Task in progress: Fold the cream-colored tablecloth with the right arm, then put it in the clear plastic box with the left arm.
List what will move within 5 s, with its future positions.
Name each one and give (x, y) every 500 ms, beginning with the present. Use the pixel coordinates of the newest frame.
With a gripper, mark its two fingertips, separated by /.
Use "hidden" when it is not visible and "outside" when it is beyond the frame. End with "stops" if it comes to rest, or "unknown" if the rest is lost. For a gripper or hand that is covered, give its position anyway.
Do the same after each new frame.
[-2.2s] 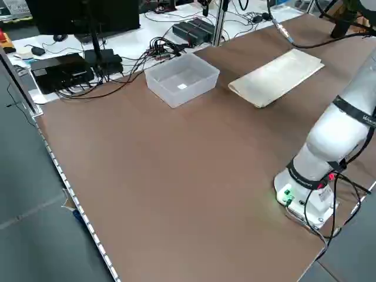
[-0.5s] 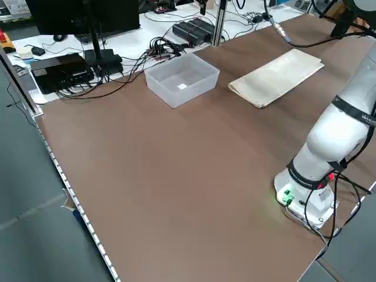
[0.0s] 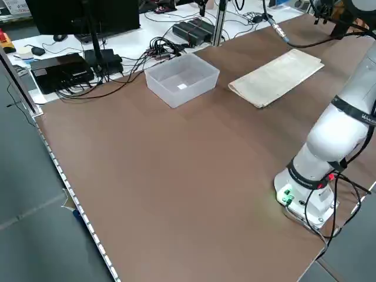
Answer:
robot's right gripper: (324, 25)/(316, 25) (316, 41)/(308, 42) (310, 47)/(302, 47) (306, 54)/(299, 55) (308, 57)/(301, 58) (308, 58)/(301, 59) (306, 59)/(300, 60) (303, 62)/(299, 62) (301, 62)/(299, 62) (300, 62)/(299, 62) (298, 60)/(297, 60)

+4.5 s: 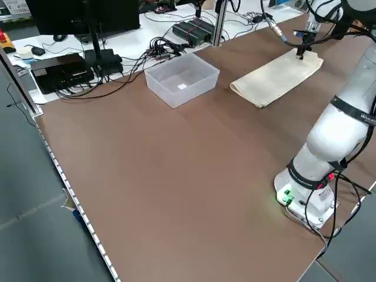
cream-colored tablecloth: (277, 77) (277, 77) (279, 74) (283, 69) (286, 65) (288, 62) (287, 62) (287, 61) (284, 64) (280, 67) (278, 69)
robot's right gripper: (300, 62)/(299, 62) (298, 60)/(297, 60) (300, 53)/(299, 53) (306, 42)/(306, 42) (308, 36)/(308, 36) (309, 30)/(309, 30) (307, 28)/(307, 28) (307, 28)/(307, 28) (304, 35)/(304, 35) (295, 40)/(295, 40) (294, 43)/(294, 43)

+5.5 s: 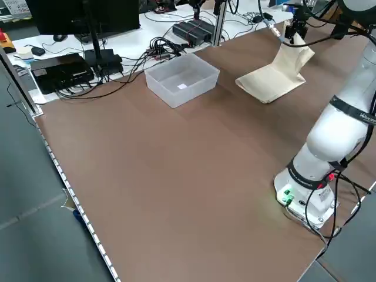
cream-colored tablecloth: (277, 70) (276, 71) (276, 72) (275, 72) (275, 71) (274, 72) (273, 74) stops
robot's right gripper: (290, 46)/(290, 46) (288, 50)/(288, 50) (287, 52)/(287, 52) (286, 53)/(286, 53) (286, 51)/(286, 51) (285, 50)/(285, 50) (281, 58)/(281, 58) (277, 61)/(277, 61) (277, 64)/(277, 64) stops

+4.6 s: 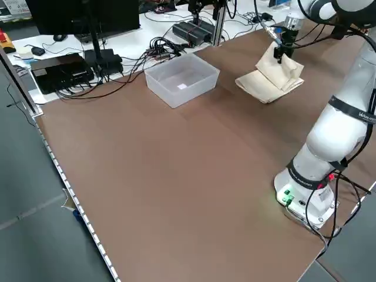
robot's right gripper: (278, 65)/(278, 65) (280, 64)/(279, 64) (280, 65)/(280, 65) (282, 67)/(278, 68) (281, 67)/(278, 67) (280, 67)/(278, 68) (278, 69)/(276, 70) (277, 67)/(274, 67) (277, 63)/(273, 63) (276, 56)/(273, 56) (274, 53)/(271, 53)

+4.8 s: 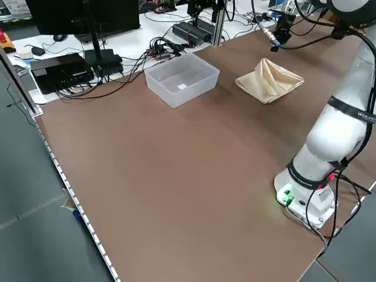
robot's left gripper: (217, 21)/(200, 25) (217, 21)/(200, 25) (217, 21)/(200, 25) (217, 21)/(201, 25) (217, 21)/(201, 25) (230, 34)/(214, 37) (248, 46)/(235, 55) (252, 67)/(241, 77) (247, 74)/(237, 84) (249, 77)/(239, 86) (250, 77)/(240, 87)
robot's right gripper: (275, 52)/(272, 52) (271, 62)/(268, 62) (268, 63)/(265, 63) (269, 58)/(266, 58) (280, 36)/(277, 36) (299, 6)/(297, 7) outside outside outside outside outside

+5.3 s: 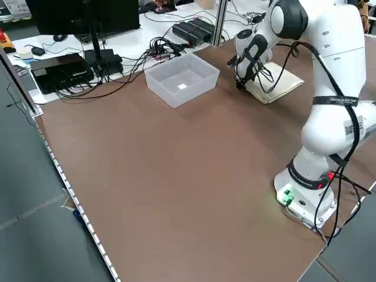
cream-colored tablecloth: (270, 82) (267, 85) (263, 87) (260, 89) (268, 91) (276, 92) (284, 94) stops
robot's left gripper: (251, 81)/(244, 88) (251, 83)/(250, 84) (248, 79)/(247, 80) (249, 73)/(248, 73) (268, 77)/(267, 78) (278, 87)/(277, 87) (283, 84)/(281, 86) (288, 64)/(281, 69) (287, 58)/(274, 62) (271, 61)/(256, 68) (268, 71)/(254, 80)

